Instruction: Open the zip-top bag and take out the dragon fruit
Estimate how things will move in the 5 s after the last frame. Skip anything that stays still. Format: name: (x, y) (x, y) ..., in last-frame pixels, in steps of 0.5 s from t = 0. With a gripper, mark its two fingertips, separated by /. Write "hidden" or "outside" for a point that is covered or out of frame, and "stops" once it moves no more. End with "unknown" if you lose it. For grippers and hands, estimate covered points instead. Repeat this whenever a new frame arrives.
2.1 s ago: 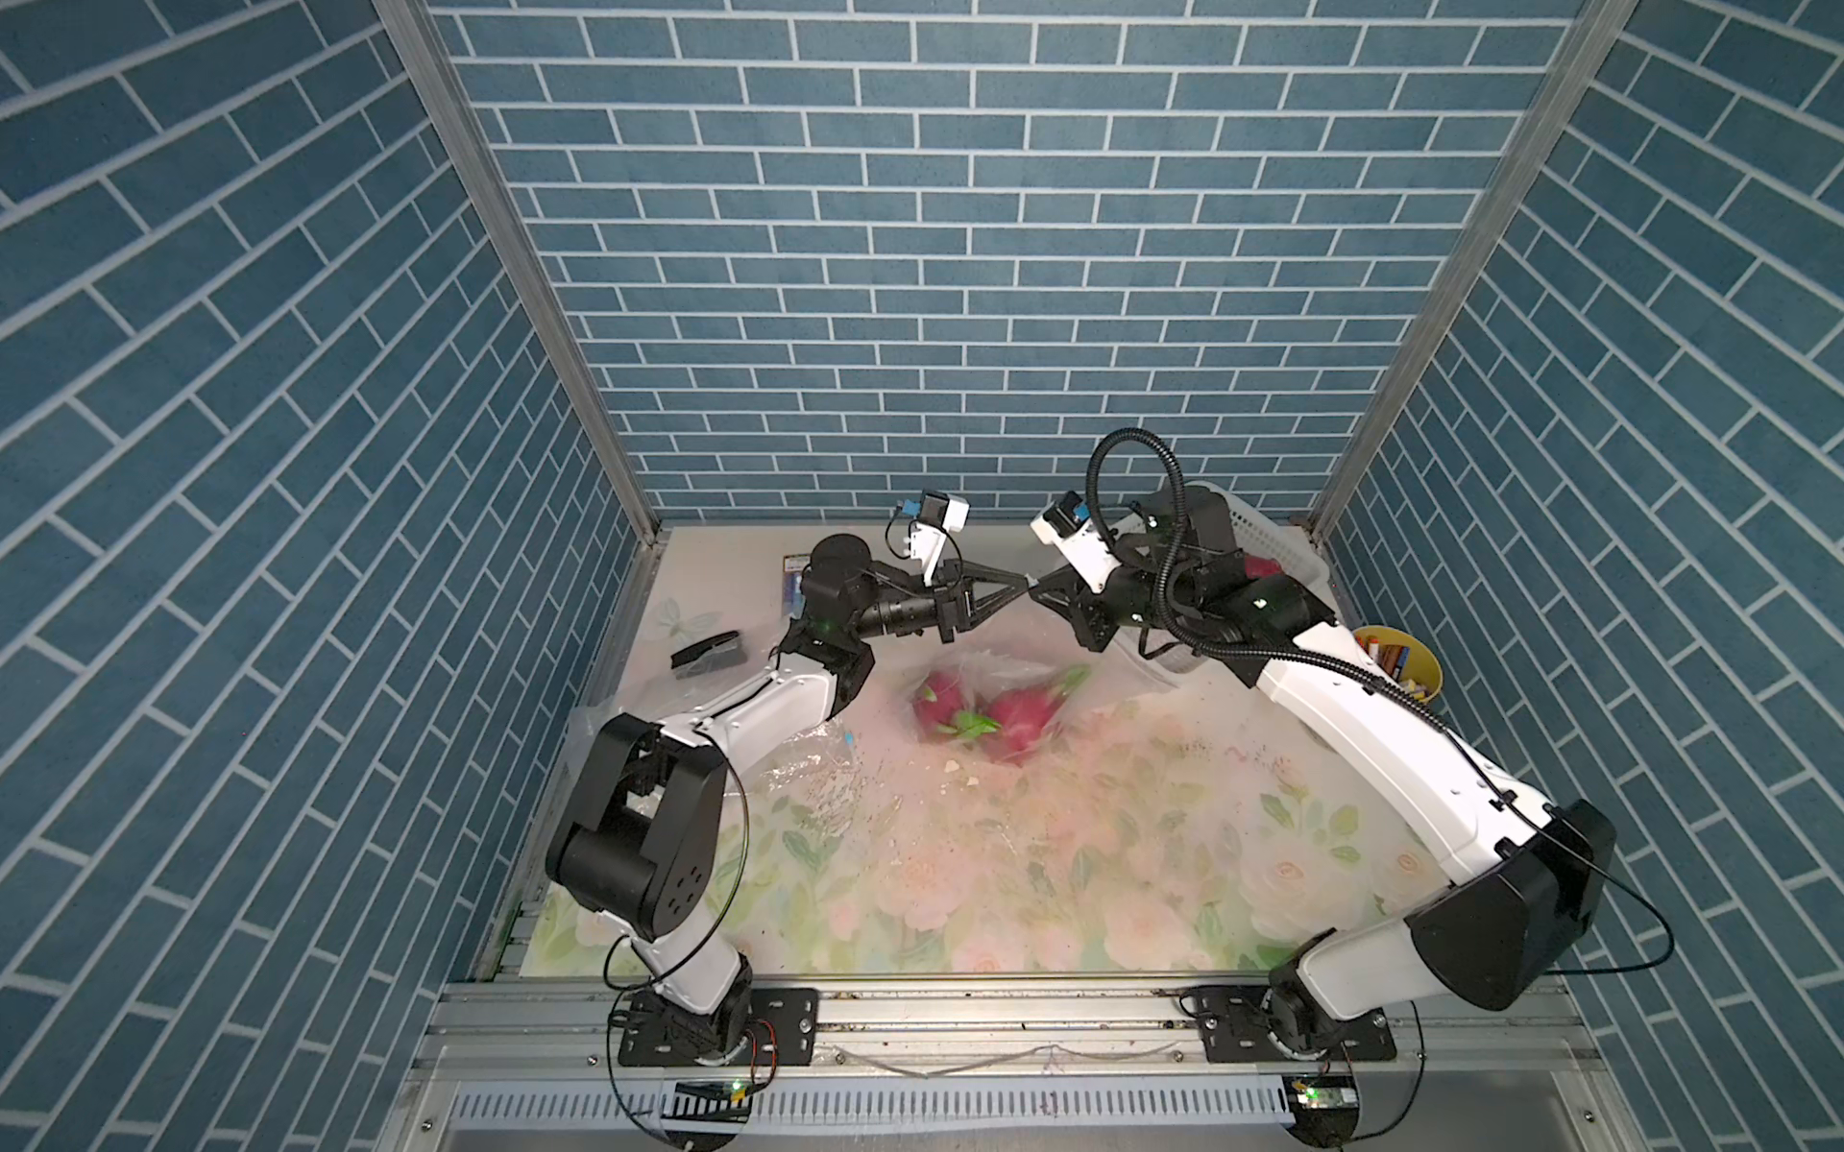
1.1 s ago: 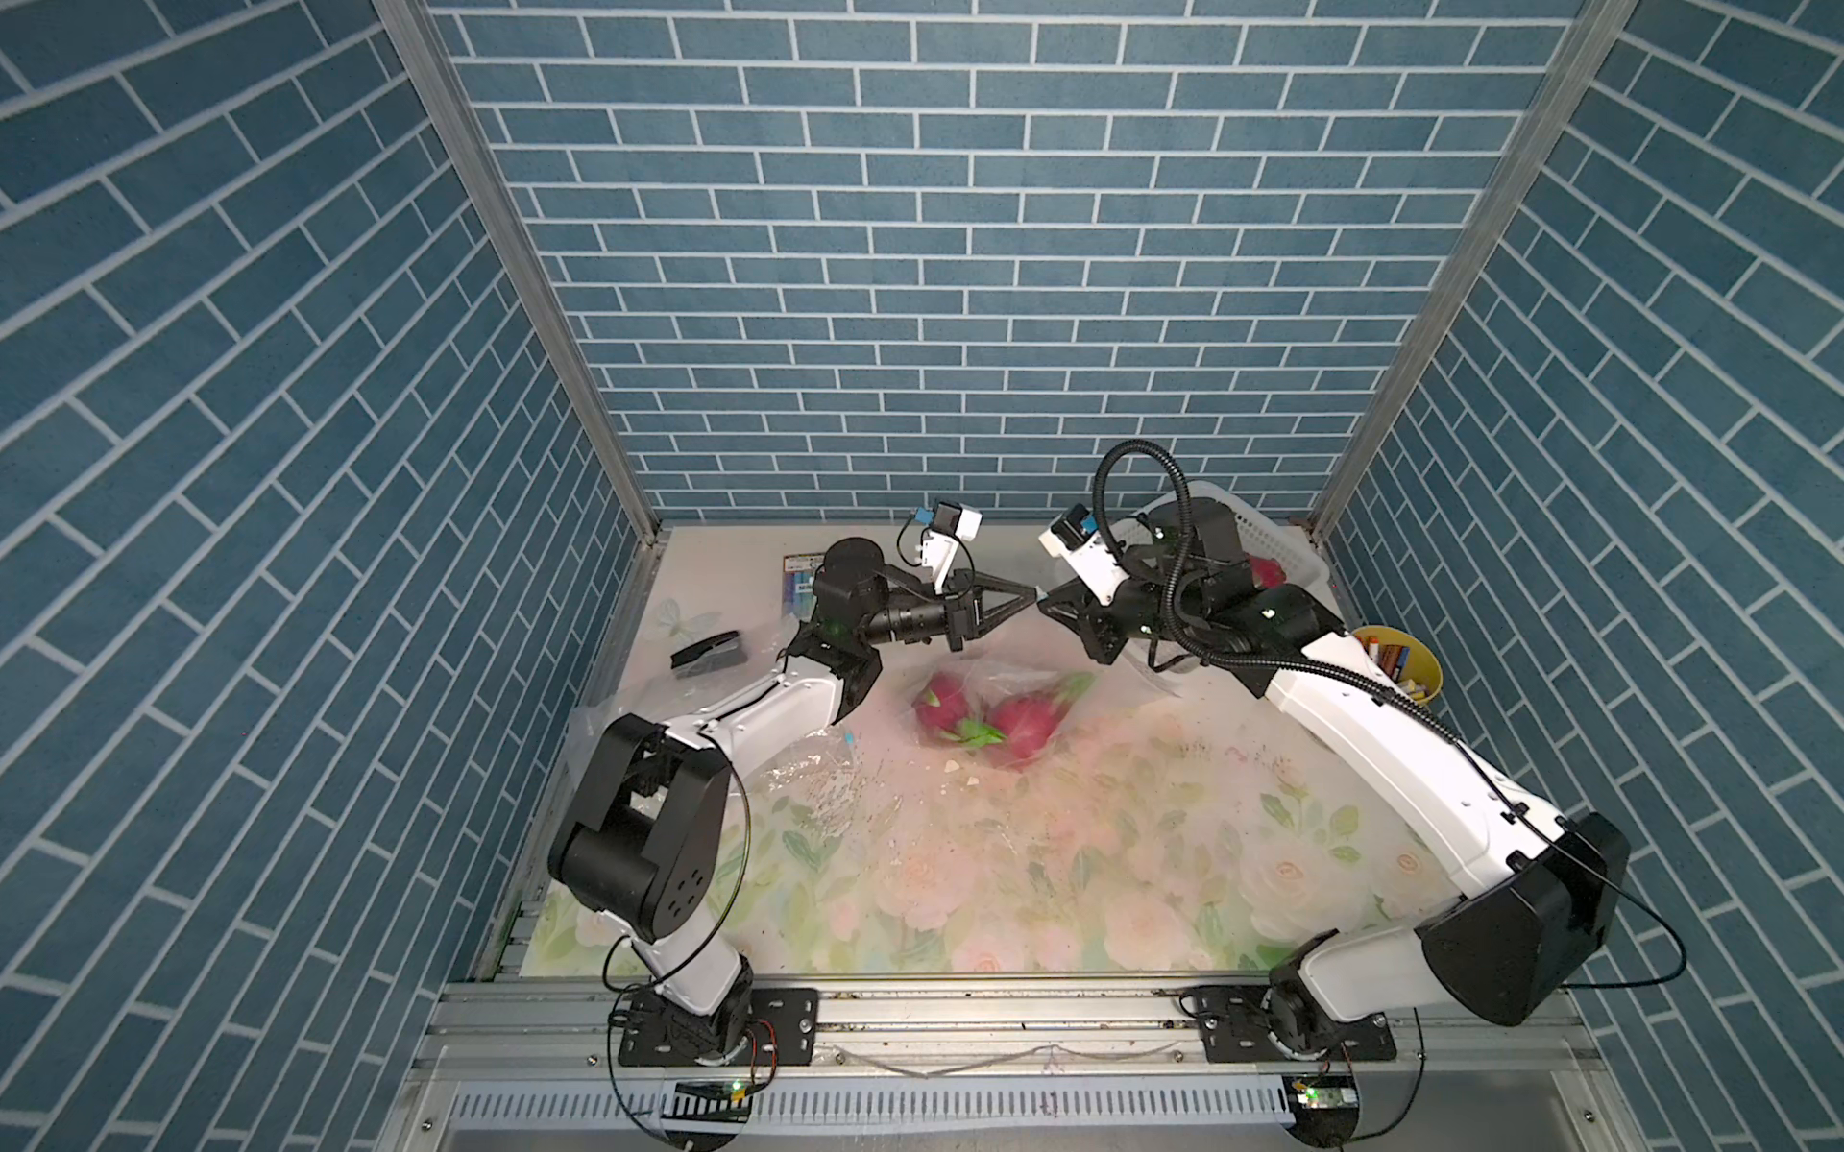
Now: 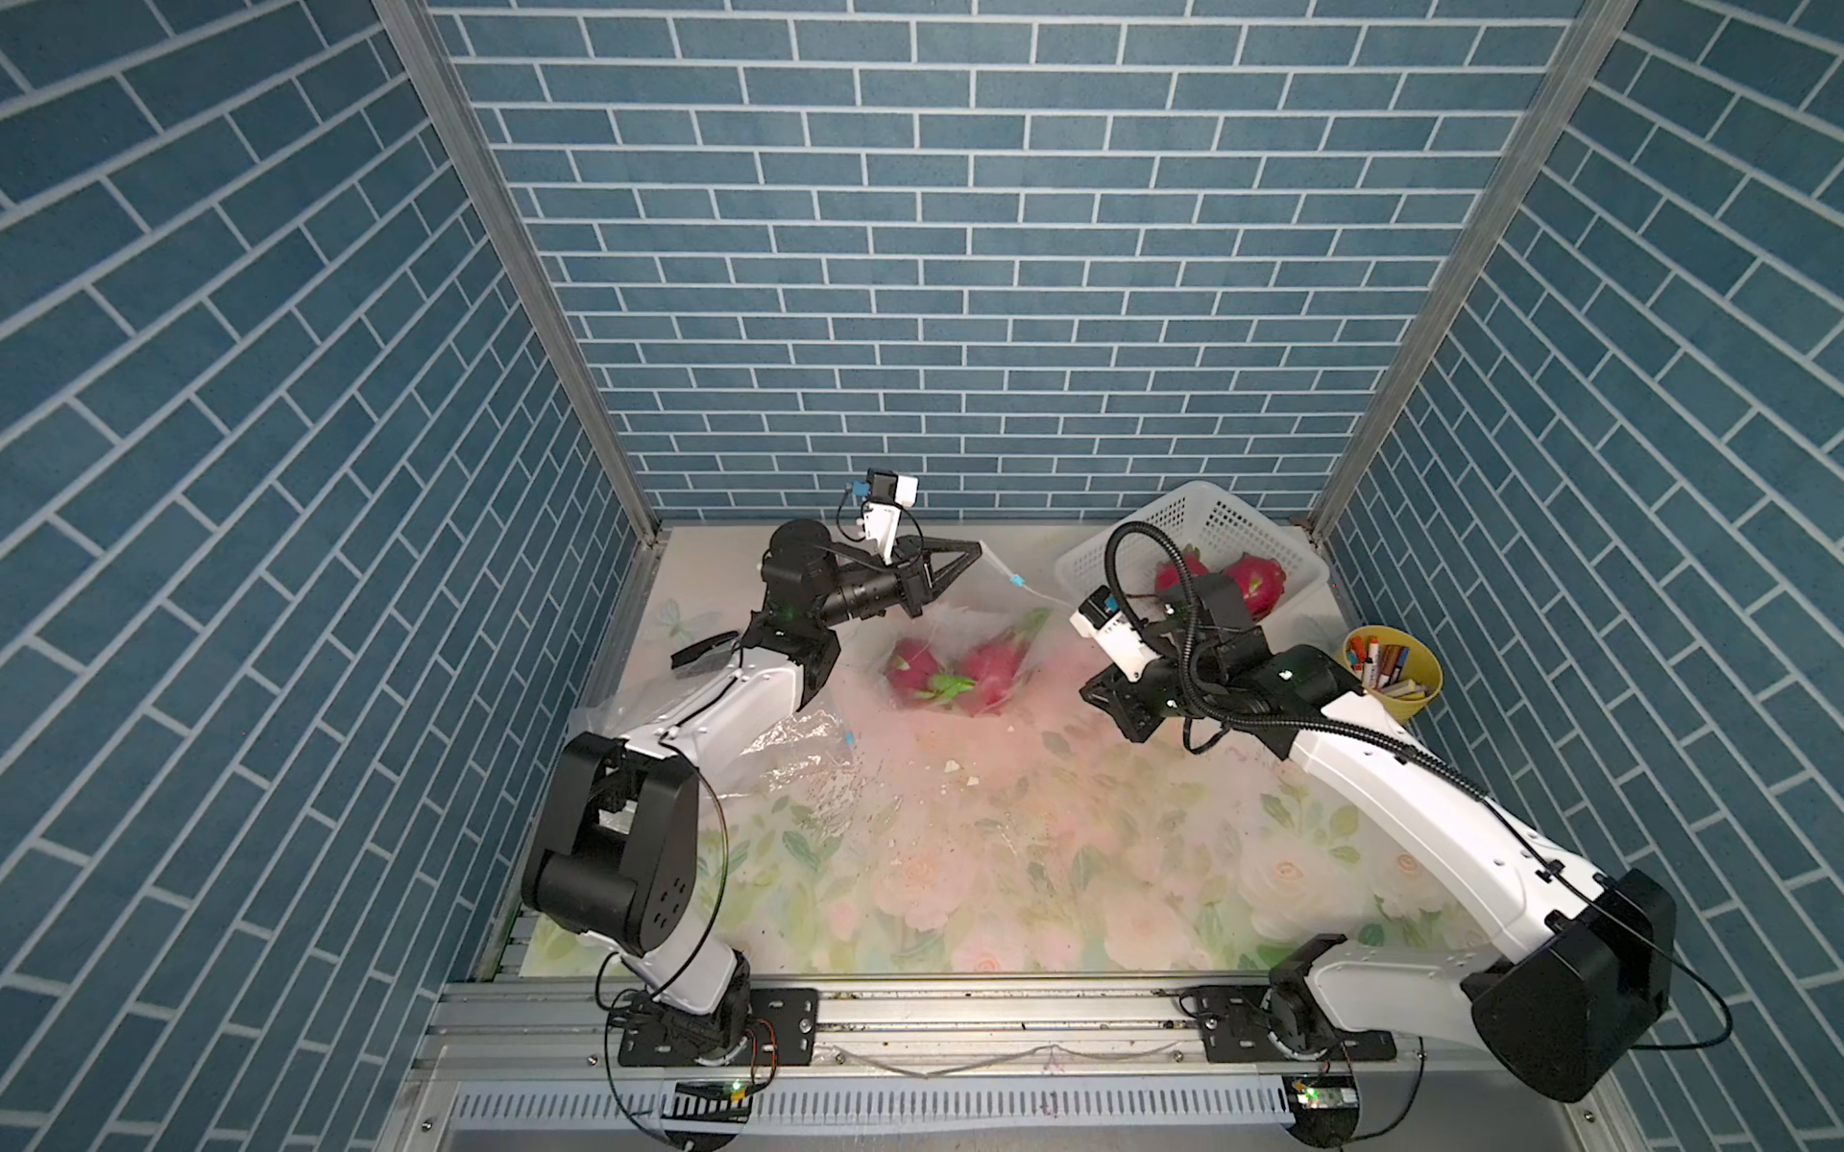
clear zip-top bag: (980, 639) (981, 649) (982, 659) (982, 665) (985, 671) (985, 669) (985, 666) (983, 653) (974, 652) (959, 683) (944, 708)
pink dragon fruit: (991, 674) (998, 686) (1004, 698) (1008, 703) (1003, 714) (992, 721) (981, 723) (974, 708) (968, 697) (952, 711) (936, 723)
robot's left gripper: (978, 548)/(978, 548) (1003, 572)/(1003, 572) (1005, 574)/(1005, 574) (1005, 574)/(1005, 574) (1001, 570)/(1001, 570) (994, 572)/(994, 572) (973, 562)/(973, 562) (964, 554)/(964, 554) (980, 558)/(980, 558) (972, 587)/(972, 587) (933, 605)/(936, 606)
robot's right gripper: (1083, 694)/(1089, 689) (1057, 614)/(1079, 592) (1041, 615)/(1053, 600) (1038, 613)/(1040, 610) (1041, 621)/(1044, 617) (1073, 668)/(1076, 665) (1097, 708)/(1101, 705) (1102, 721)/(1107, 717) (1105, 624)/(1136, 611) (1001, 675)/(1040, 643) (940, 714)/(977, 684)

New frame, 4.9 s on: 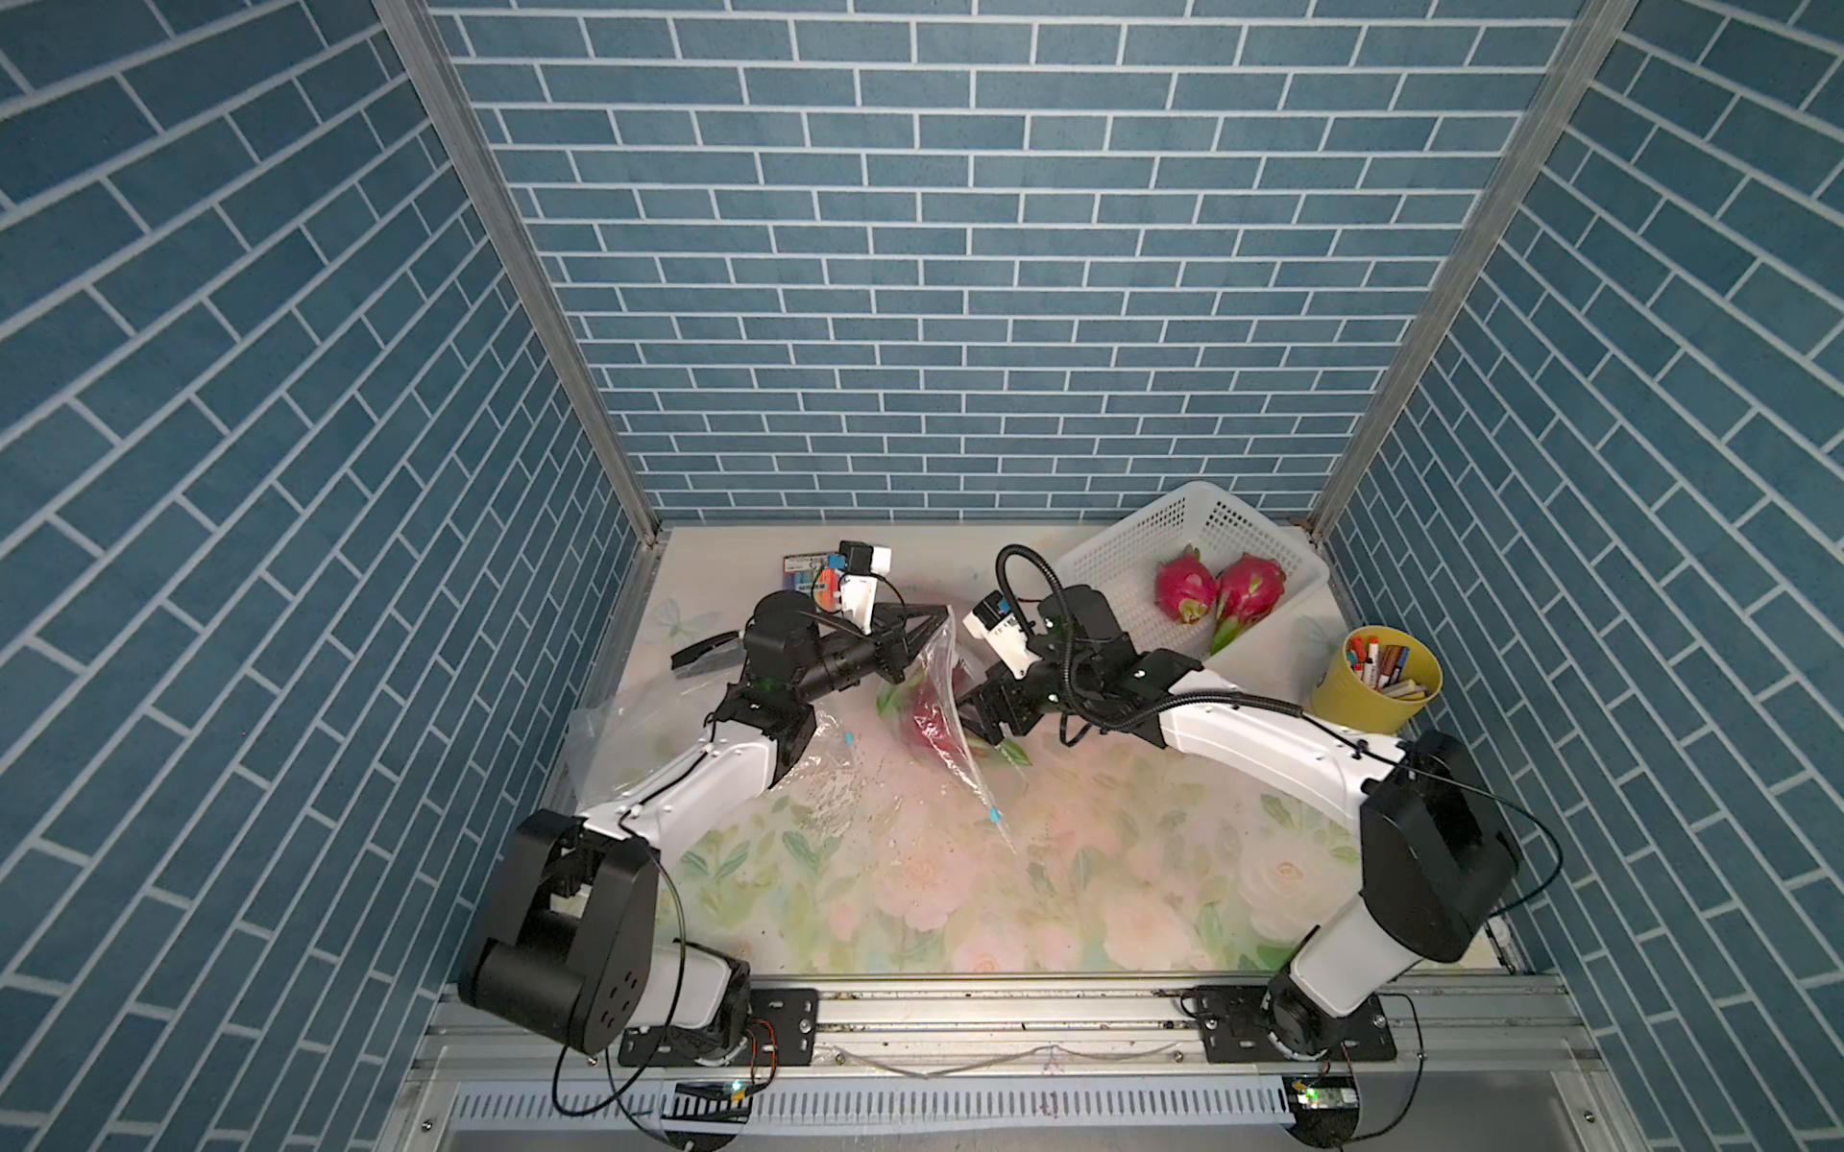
pink dragon fruit: (939, 723) (925, 723) (933, 723) (942, 723) (951, 709) (965, 691) (968, 695) (971, 699) (972, 710) (973, 724) (973, 735)
pink dragon fruit: (922, 680) (916, 680) (922, 694) (933, 685) (945, 679) (954, 674) (958, 675) (962, 677) (962, 673) stops
robot's left gripper: (945, 611)/(945, 611) (845, 628)/(889, 623) (886, 728)/(926, 728) (928, 711)/(928, 711) (901, 692)/(901, 692) (926, 686)/(926, 686) (934, 681)/(934, 681) (938, 676)/(939, 676) (955, 688)/(955, 688) (967, 697)/(967, 697) (966, 698)/(966, 698)
robot's right gripper: (947, 713)/(986, 678) (945, 706)/(953, 701) (955, 694)/(956, 693) (959, 689)/(960, 688) (1003, 665)/(1004, 664) (993, 664)/(1027, 655) (981, 665)/(1004, 657) (1049, 652)/(1050, 652) (1009, 665)/(1023, 660) (989, 716)/(995, 714) (983, 729)/(997, 723)

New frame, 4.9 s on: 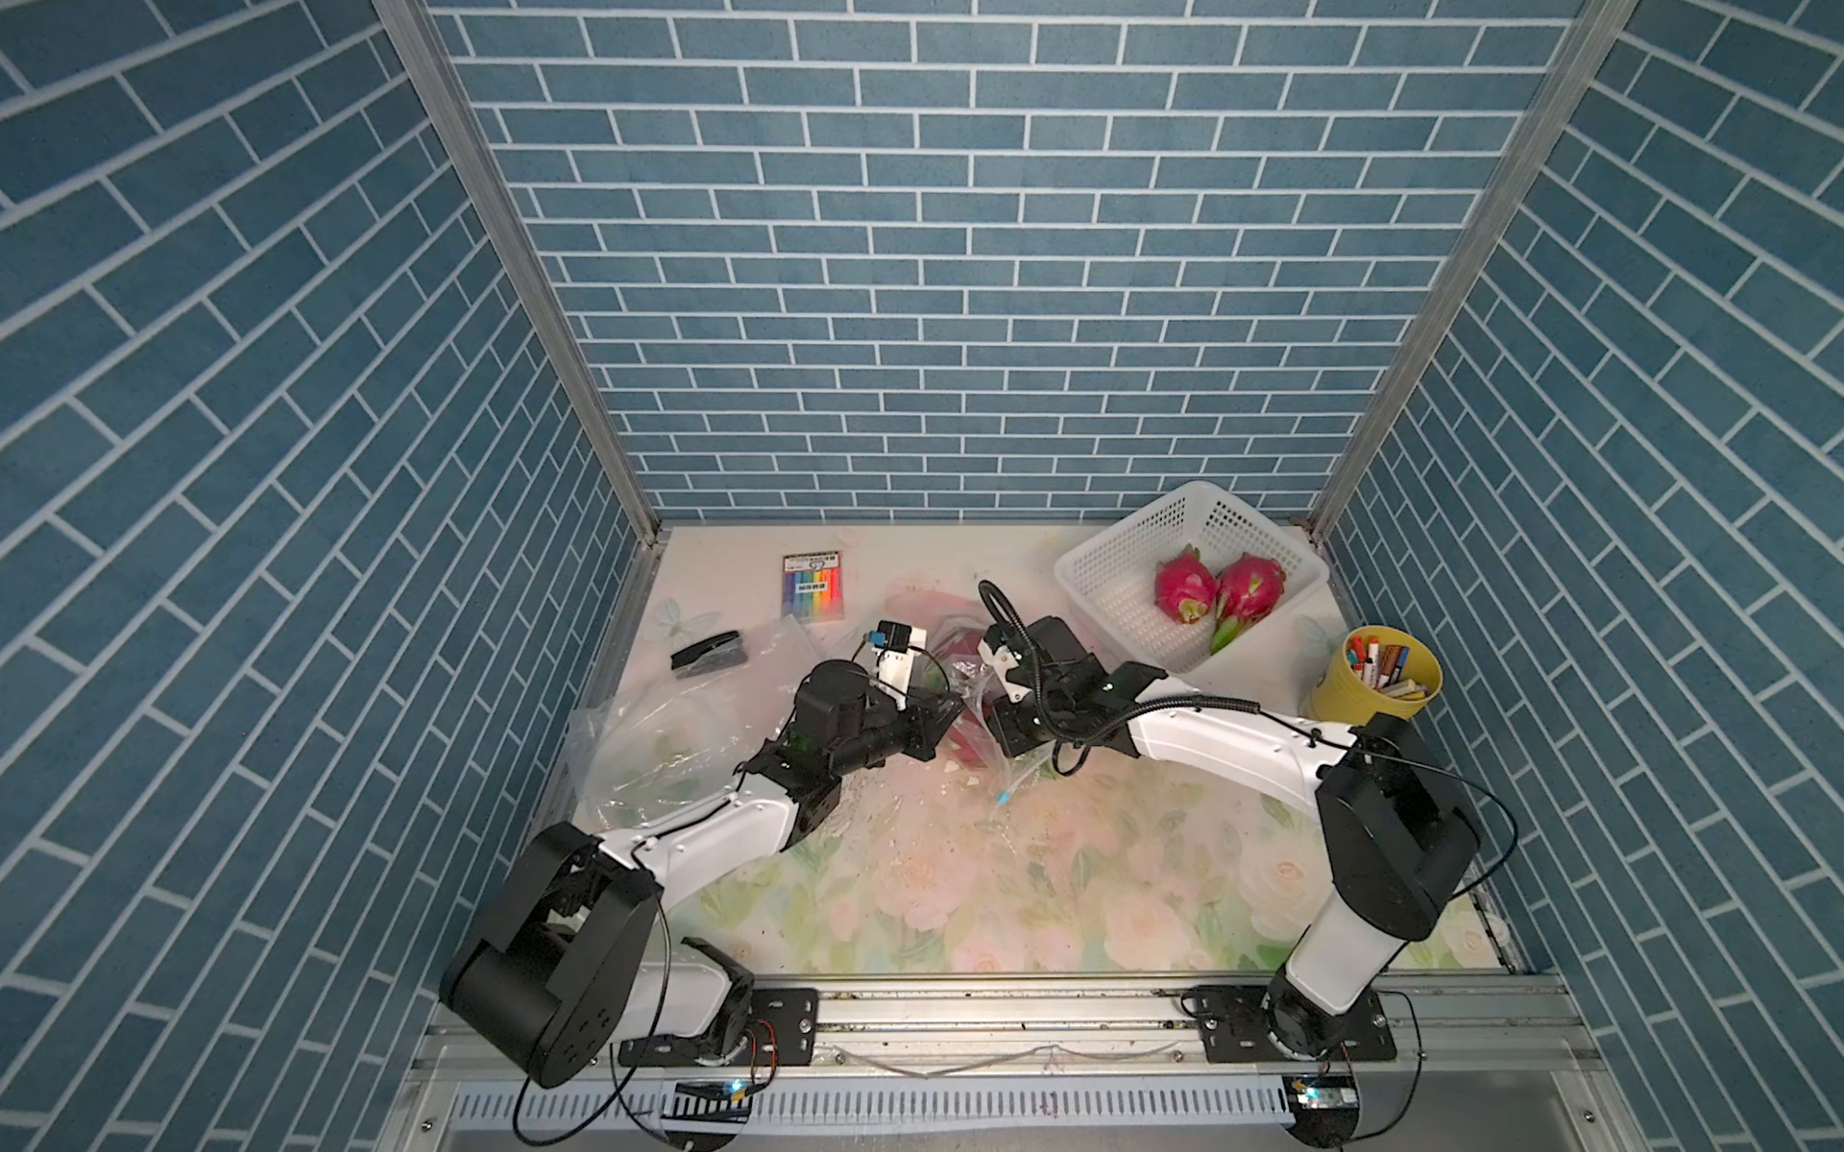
clear zip-top bag: (968, 700) (964, 700) (963, 700) (967, 691) (973, 670) (980, 657) (989, 658) (997, 660) stops
pink dragon fruit: (974, 734) (971, 737) (972, 735) (977, 714) (986, 669) (996, 642) (1006, 641) (1017, 639) (1017, 638) (1025, 640) (1037, 647)
pink dragon fruit: (962, 665) (965, 651) (971, 650) (980, 643) (982, 632) (987, 624) (998, 623) stops
robot's left gripper: (967, 699)/(967, 699) (966, 705)/(966, 705) (963, 709)/(963, 709) (944, 695)/(974, 701) (891, 688)/(937, 688) (934, 685)/(962, 685) (967, 678)/(967, 678) (953, 680)/(980, 675) (971, 669)/(984, 664) (975, 653)/(975, 653) (958, 631)/(958, 631)
robot's right gripper: (988, 726)/(997, 722) (989, 770)/(1012, 757) (969, 760)/(995, 743) (979, 749)/(986, 744) (1000, 701)/(1006, 699) (1009, 694)/(1014, 693) (1013, 690)/(1019, 689) (1031, 687)/(1037, 686) stops

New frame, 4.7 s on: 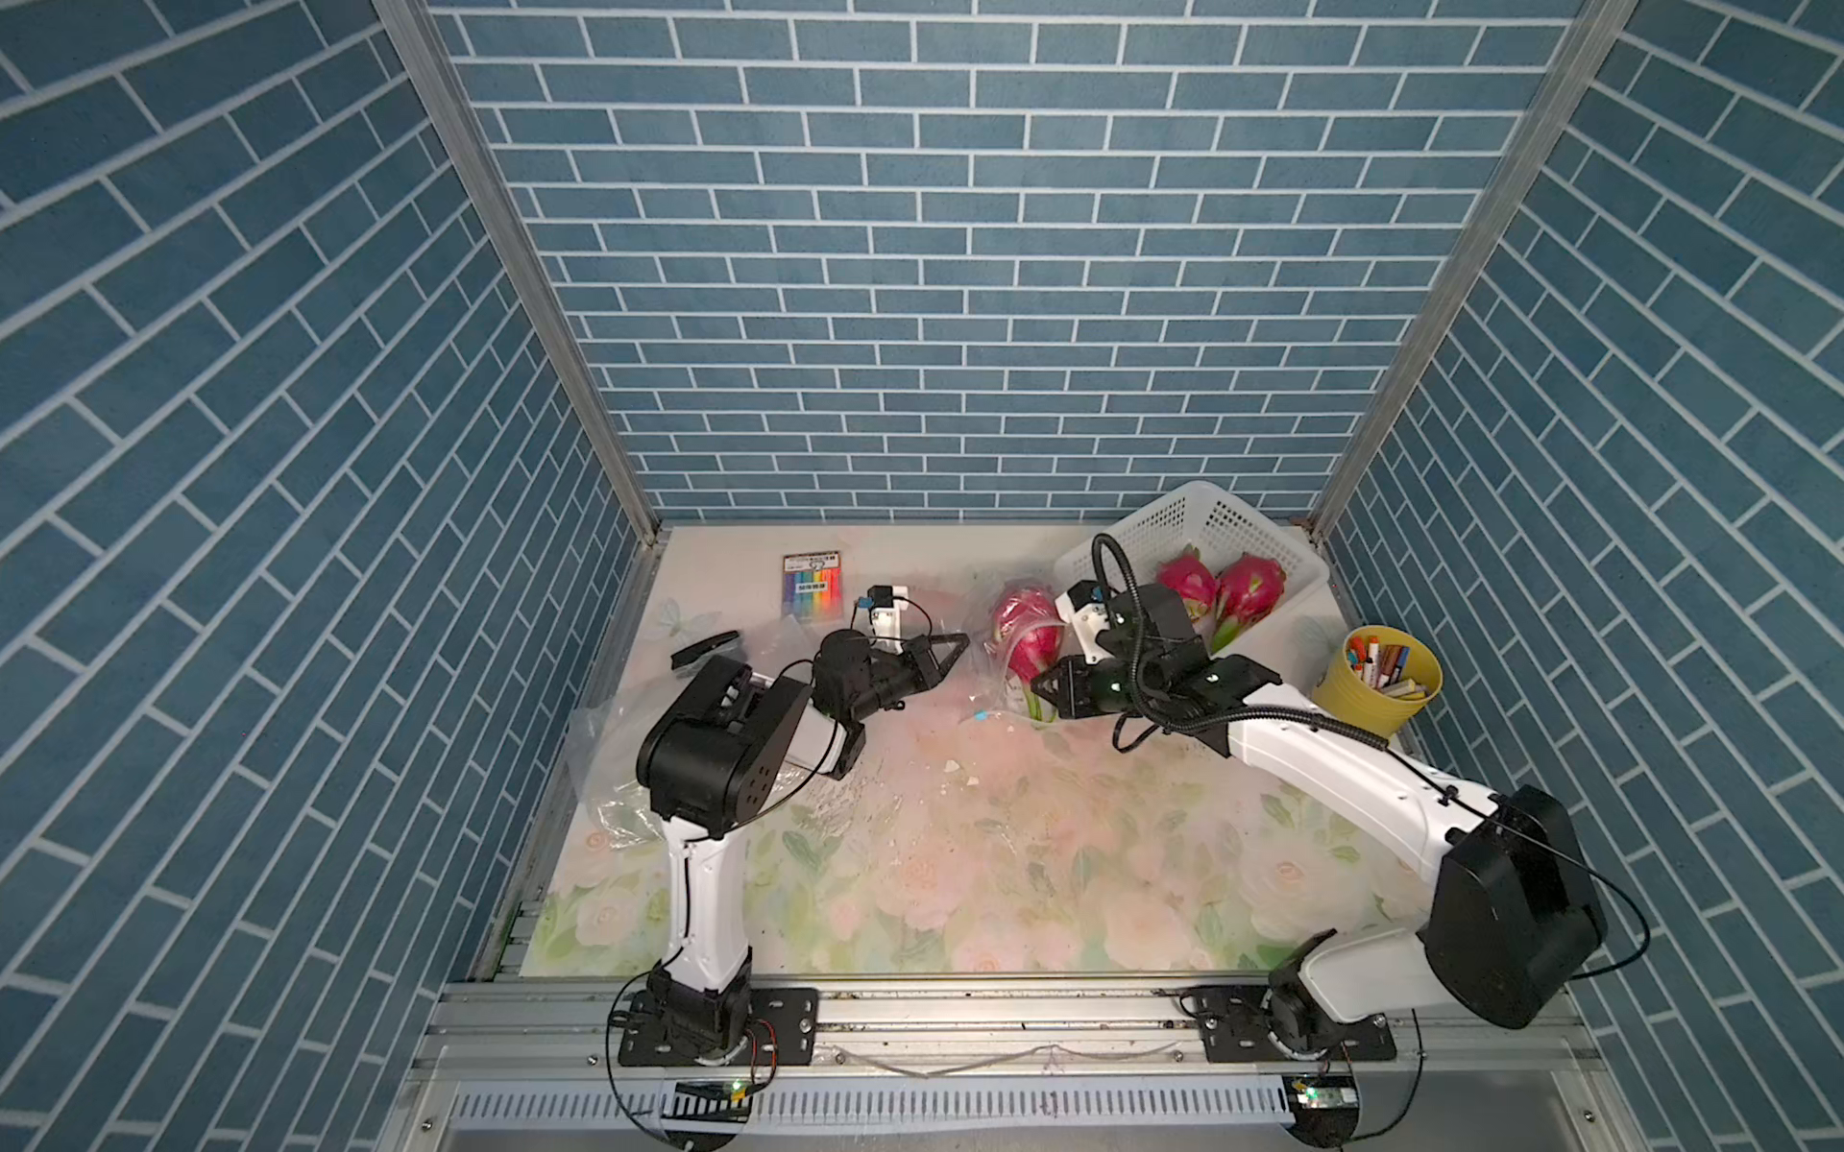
clear zip-top bag: (1003, 651) (1001, 644) (1000, 638) (1003, 633) (1004, 663) (1009, 707) stops
pink dragon fruit: (1032, 642) (1042, 651) (1052, 661) (1110, 640) (1159, 595) (1156, 564) (1140, 582) (1134, 592) stops
pink dragon fruit: (1017, 616) (1000, 618) (983, 619) (976, 616) (974, 628) (975, 652) (985, 664) stops
robot's left gripper: (965, 639)/(965, 639) (948, 631)/(948, 631) (929, 626)/(929, 626) (927, 627)/(927, 627) (927, 642)/(927, 642) (938, 664)/(938, 664) (957, 668)/(957, 668) (958, 672)/(958, 672) (964, 663)/(964, 663) stops
robot's right gripper: (1034, 685)/(1039, 685) (1045, 693)/(1050, 693) (1063, 707)/(1068, 707) (1117, 723)/(1123, 722) (1183, 637)/(1190, 637) (1159, 607)/(1165, 607) (1144, 622)/(1149, 623) (1132, 624)/(1160, 627) (1135, 637)/(1168, 636) (1058, 788)/(1081, 781) (1029, 815)/(1048, 807)

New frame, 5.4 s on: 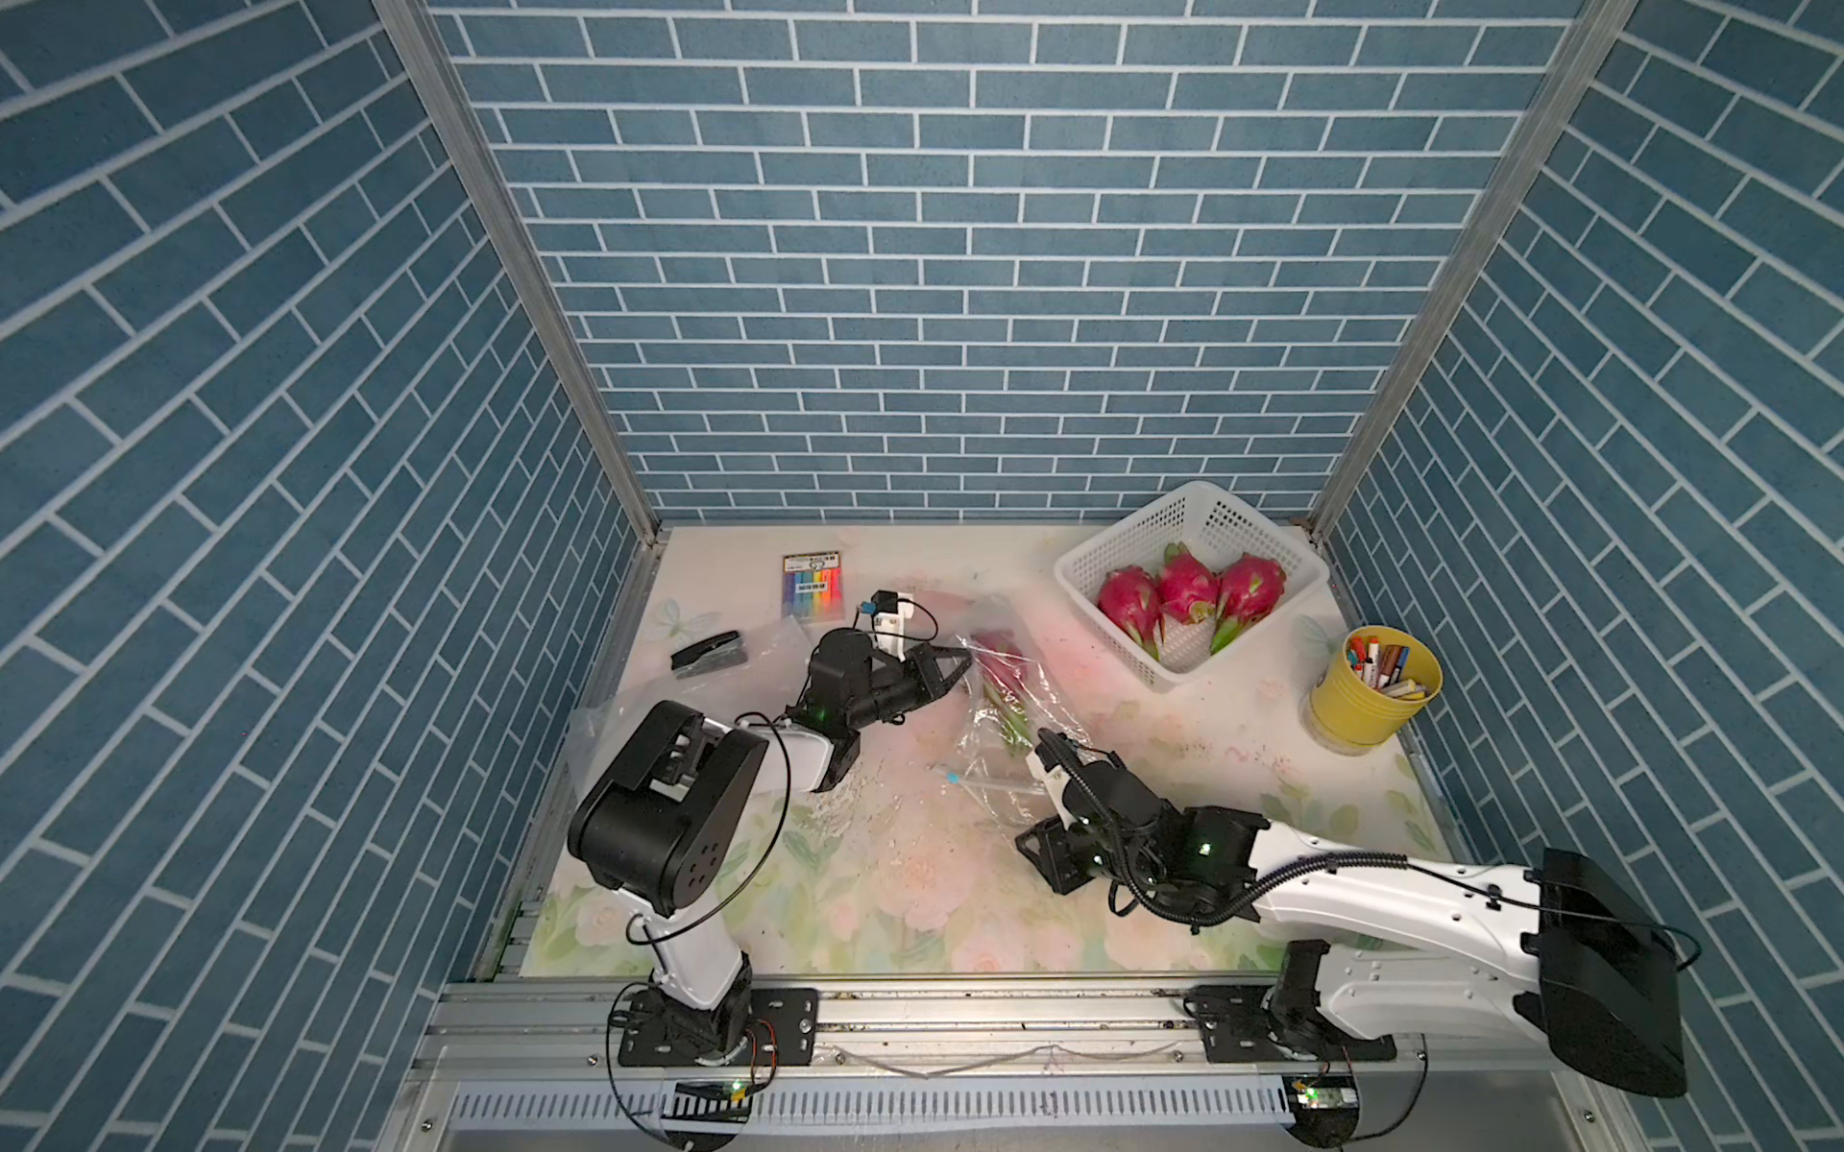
clear zip-top bag: (1008, 717) (1005, 714) (1003, 714) (1001, 706) (996, 685) (994, 685) (994, 685) (992, 683) (994, 676) (1001, 669) (1016, 672)
robot's left gripper: (974, 655)/(974, 655) (975, 666)/(975, 665) (958, 601)/(988, 596) (977, 621)/(994, 617) (980, 627)/(991, 624) (965, 648)/(973, 645) (962, 645)/(970, 642) (961, 649)/(969, 645) (961, 672)/(969, 668) (946, 651)/(969, 641) (948, 659)/(973, 646)
robot's right gripper: (1020, 841)/(1039, 832) (1034, 746)/(1052, 740) (1042, 747)/(1063, 738) (1027, 741)/(1050, 732) (1004, 704)/(1037, 693) (989, 701)/(1026, 695) (993, 703)/(1017, 700) (985, 707)/(1017, 704) (988, 694)/(1023, 693) (1013, 697)/(1029, 695) (1038, 690)/(1053, 687)

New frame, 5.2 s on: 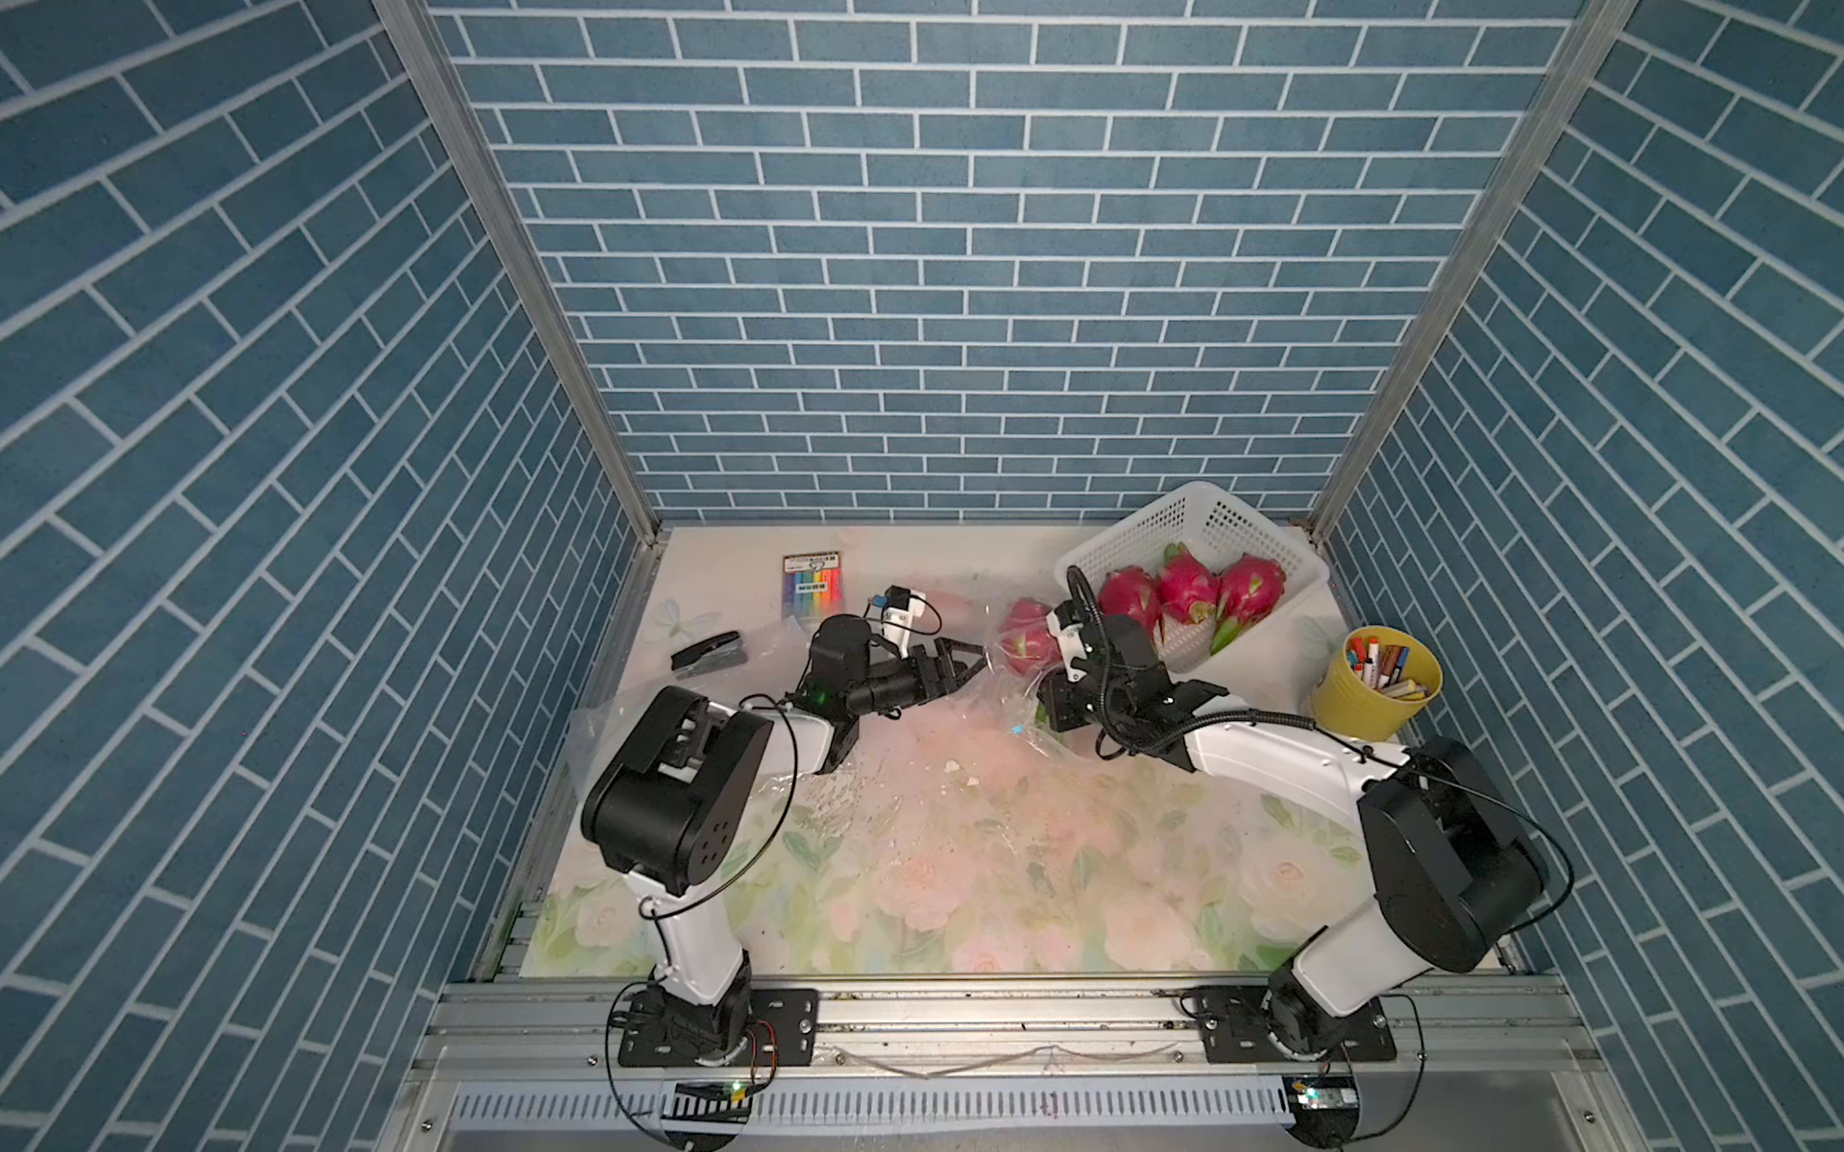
clear zip-top bag: (1023, 674) (1023, 672) (1027, 676) (1047, 670) (1054, 664) (1057, 658) (1039, 645) (1015, 631) (982, 619) (948, 622) (925, 639)
pink dragon fruit: (1029, 639) (1029, 632) (1033, 640) (1067, 635) (1068, 628) (1059, 621) (1055, 628) (1053, 638) (1052, 652) (1076, 649) (1124, 622)
robot's left gripper: (967, 666)/(991, 655) (997, 659)/(1005, 654) (988, 623)/(988, 623) (976, 616)/(979, 613) (974, 646)/(986, 629) (1010, 618)/(1013, 613) (997, 575)/(997, 575) (972, 538)/(972, 538) (924, 533)/(924, 533) (885, 522)/(885, 522) (894, 563)/(894, 563)
robot's right gripper: (1036, 689)/(1050, 685) (1029, 682)/(1042, 678) (1036, 691)/(1048, 687) (1069, 695)/(1081, 691) (1089, 665)/(1102, 662) (1056, 666)/(1067, 664) (1057, 670)/(1067, 668) (1052, 688)/(1062, 688) (1055, 706)/(1065, 706) (1076, 725)/(1087, 724) (1141, 657)/(1154, 655)

